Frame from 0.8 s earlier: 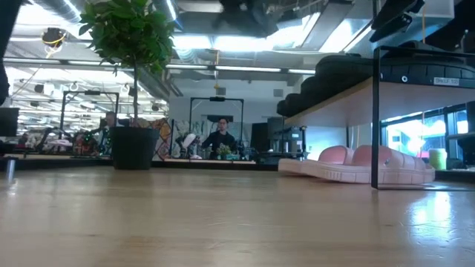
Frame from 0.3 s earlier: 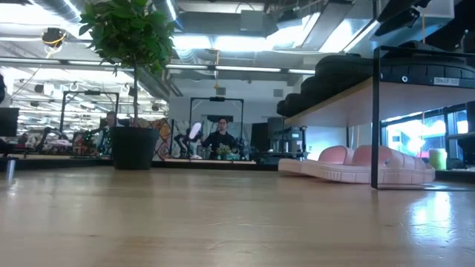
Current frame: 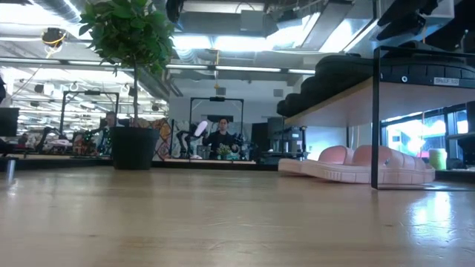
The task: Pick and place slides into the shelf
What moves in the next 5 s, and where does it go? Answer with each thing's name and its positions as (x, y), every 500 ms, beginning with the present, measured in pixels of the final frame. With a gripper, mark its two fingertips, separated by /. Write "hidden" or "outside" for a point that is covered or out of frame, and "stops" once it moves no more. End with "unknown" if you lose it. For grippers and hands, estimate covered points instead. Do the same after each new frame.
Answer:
robot's left gripper: outside (189, 15)/(187, 5) (164, 44)/(162, 35) (147, 59)/(145, 50) (143, 73)/(143, 66) (135, 86)/(136, 79) (134, 87)/(135, 82) (133, 88)/(134, 84) stops
robot's right gripper: (379, 24)/(379, 38) (392, 9)/(391, 25) (401, 6)/(401, 23) outside/(418, 14) outside/(419, 18) outside/(424, 10) outside/(431, 9) (403, 6)/(403, 24) (387, 48)/(397, 59) (381, 68)/(394, 76) (389, 66)/(405, 68)

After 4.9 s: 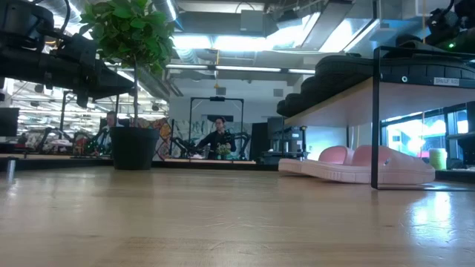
robot's right gripper: (388, 65)/(405, 68) (398, 71)/(418, 72) (406, 87)/(428, 89) (409, 99)/(431, 100) stops

